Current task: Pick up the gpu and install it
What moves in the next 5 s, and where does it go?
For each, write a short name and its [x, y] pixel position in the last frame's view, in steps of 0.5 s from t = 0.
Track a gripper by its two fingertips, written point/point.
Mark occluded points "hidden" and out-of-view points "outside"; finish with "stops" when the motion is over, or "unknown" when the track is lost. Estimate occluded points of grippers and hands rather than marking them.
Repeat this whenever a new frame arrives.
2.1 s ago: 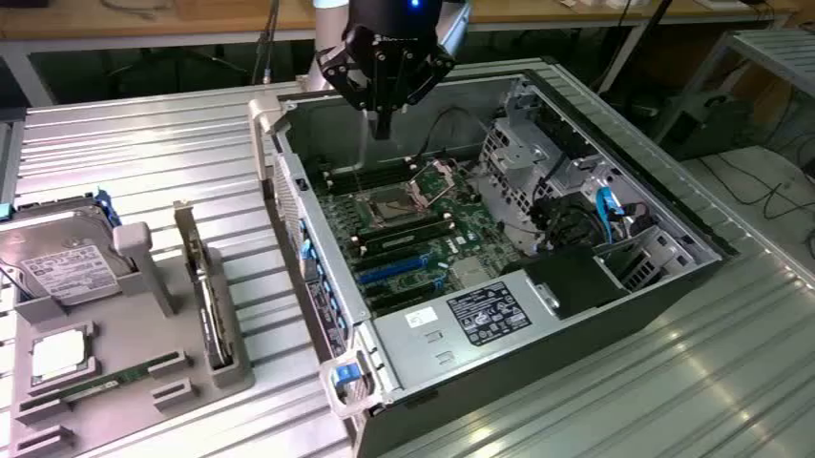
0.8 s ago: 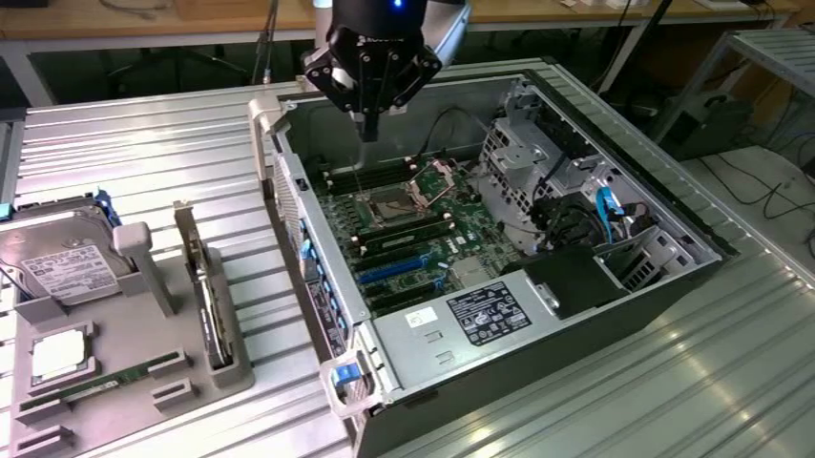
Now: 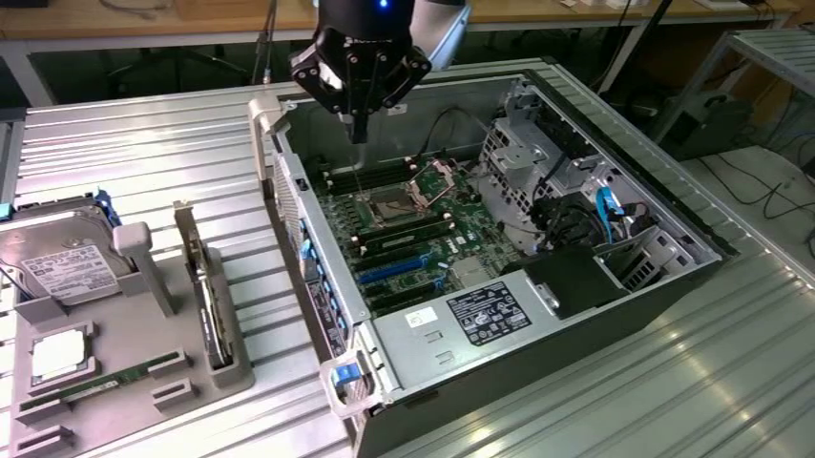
gripper: [358, 137]/[357, 137] [351, 138]/[350, 138] [343, 139]/[342, 140] [335, 141]/[335, 141] [329, 142]/[328, 142] [321, 143]/[321, 143] [314, 145]/[313, 145] [309, 145]/[308, 145] [303, 146]/[302, 147] [297, 147]/[297, 148] [291, 148]/[291, 148]

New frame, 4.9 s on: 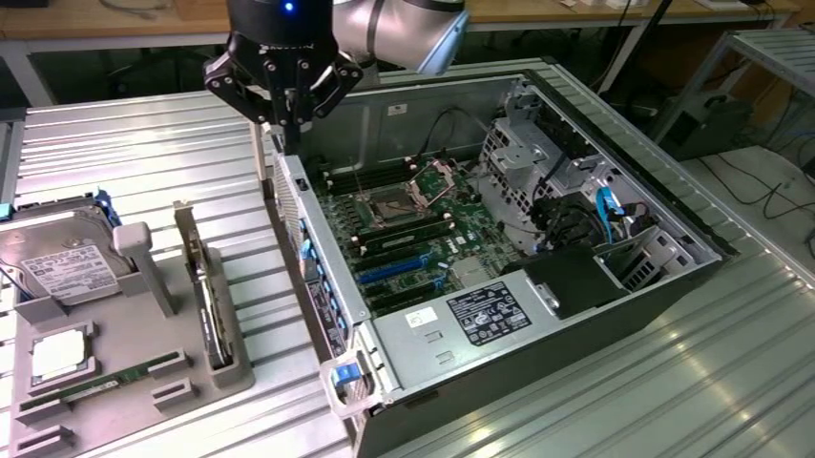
gripper: [293, 148]/[292, 148] [288, 149]/[287, 149] [280, 150]/[279, 150] [274, 151]/[274, 151] [266, 153]/[266, 153] [260, 154]/[259, 154] [255, 155]/[254, 155] [248, 156]/[248, 156] [242, 157]/[241, 157] [235, 158]/[234, 158] [229, 159]/[228, 159]

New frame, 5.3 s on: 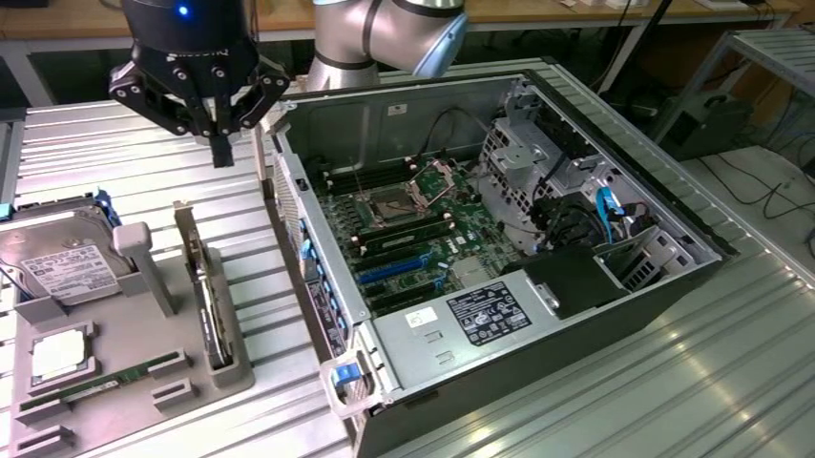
gripper: [225, 160]/[224, 160] [218, 161]/[217, 161] [208, 163]/[207, 163] [198, 164]/[197, 164] [189, 166]/[189, 166] [182, 167]/[182, 167] [181, 167]/[180, 167] [181, 167]/[180, 167] [181, 167]/[180, 167] [204, 163]/[155, 169] [216, 158]/[140, 168]

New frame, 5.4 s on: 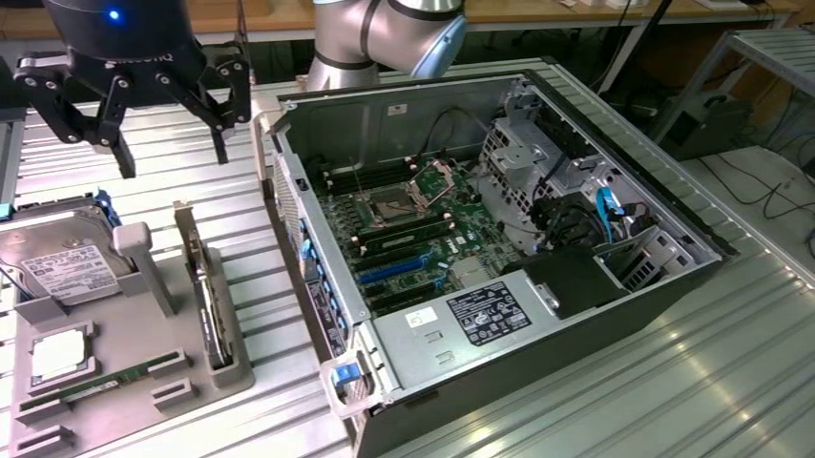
gripper: [219, 157]/[135, 170] [220, 166]/[136, 181] [224, 185]/[140, 202] [228, 205]/[143, 223] [227, 225]/[139, 246] [218, 231]/[128, 253] [207, 235]/[115, 257] [199, 238]/[107, 261] [200, 241]/[108, 265] [202, 249]/[112, 274] [203, 255]/[114, 282]

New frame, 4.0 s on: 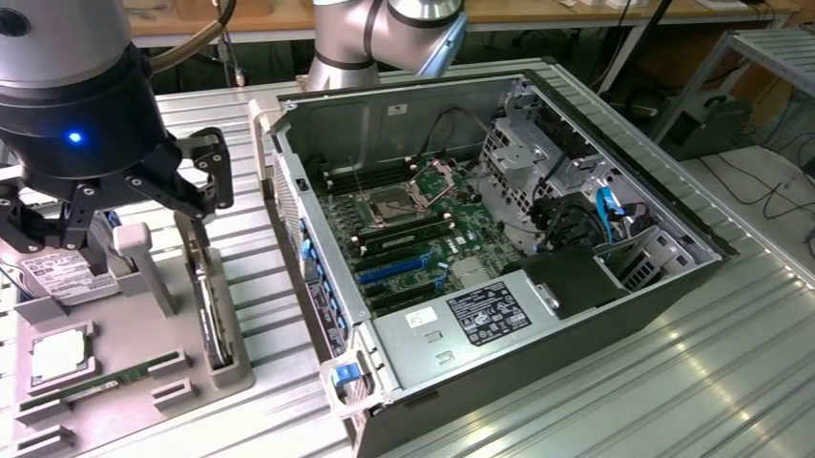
gripper: [200, 241]/[108, 265] [202, 249]/[112, 274] [203, 255]/[114, 282] [203, 257]/[115, 288] [202, 247]/[118, 275] [205, 252]/[124, 278] [220, 257]/[141, 281] [227, 262]/[151, 286] [231, 268]/[157, 291] [232, 271]/[160, 293] [234, 275]/[163, 298]

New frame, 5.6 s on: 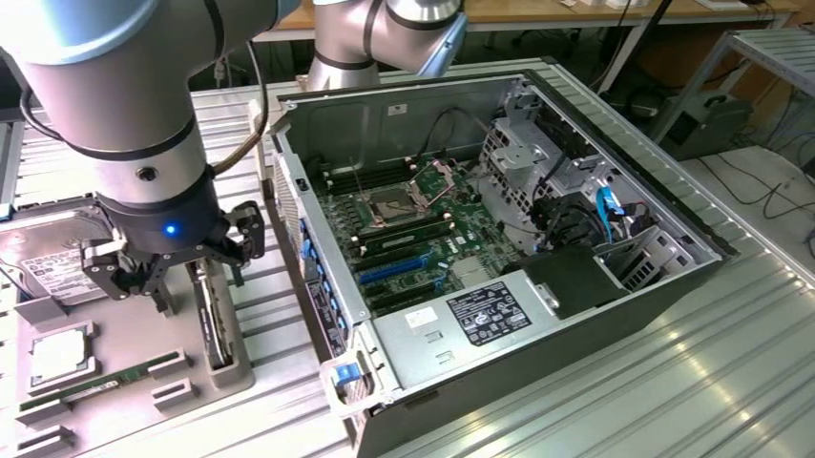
gripper: [236, 280]/[168, 302] [237, 283]/[170, 305] [238, 288]/[172, 310] [239, 291]/[173, 313] [240, 295]/[175, 316] [241, 297]/[177, 318] [241, 297]/[177, 318] [240, 297]/[177, 318] [233, 301]/[186, 317] [229, 303]/[192, 316] [226, 305]/[196, 315]

